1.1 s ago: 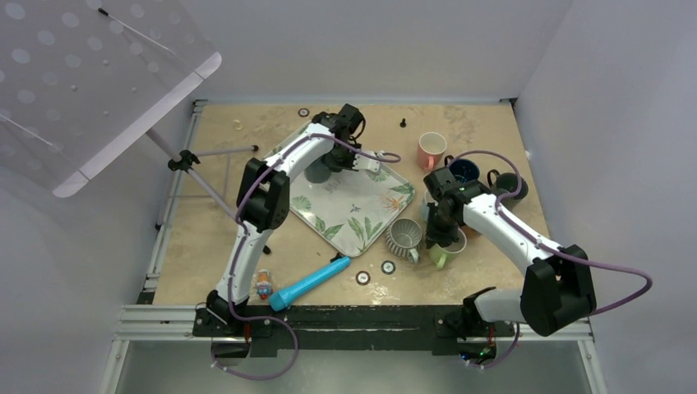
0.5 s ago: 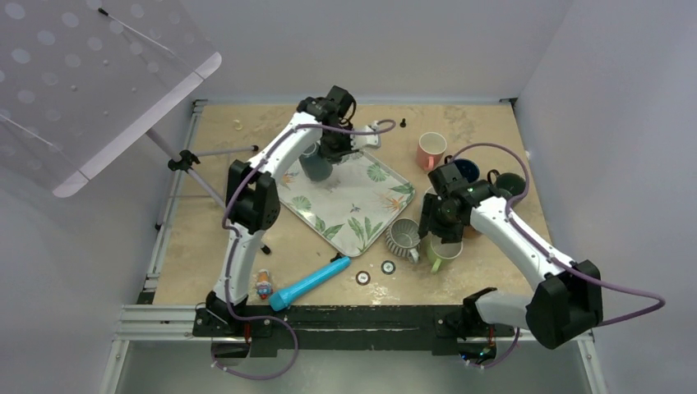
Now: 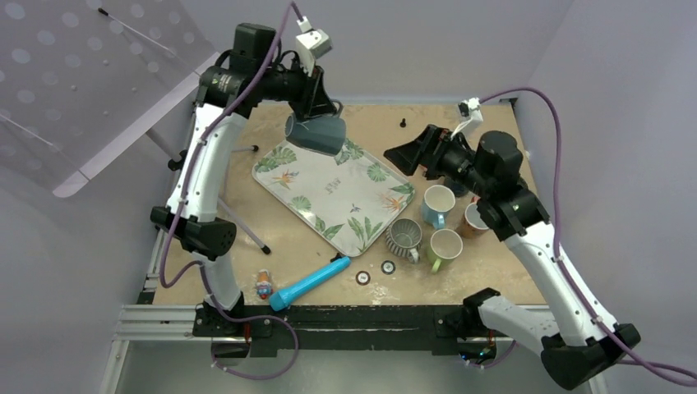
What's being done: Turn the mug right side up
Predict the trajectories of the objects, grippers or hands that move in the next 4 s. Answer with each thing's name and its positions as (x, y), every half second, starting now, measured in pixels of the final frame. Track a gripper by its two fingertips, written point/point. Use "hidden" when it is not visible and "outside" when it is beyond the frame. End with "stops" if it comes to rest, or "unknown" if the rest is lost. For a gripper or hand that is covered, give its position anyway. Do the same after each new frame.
gray-blue mug: (316, 133) (334, 135) (420, 134) (482, 163) (507, 201) (530, 236) (530, 235) (530, 235) hidden
robot's left gripper: (335, 107)/(337, 109) (345, 105)/(347, 107) (317, 96)/(342, 112) (297, 129)/(323, 146) (296, 135)/(321, 153) (298, 136)/(322, 154) (302, 136)/(325, 155) (260, 140)/(292, 157) (227, 200)/(262, 209)
robot's right gripper: (386, 151)/(408, 153) (335, 134)/(339, 130) (393, 123)/(394, 124) (514, 141)/(515, 142) (547, 208)/(548, 210) (530, 222)/(531, 224) (531, 204)/(548, 220) (509, 146)/(546, 158) (485, 184)/(526, 181)

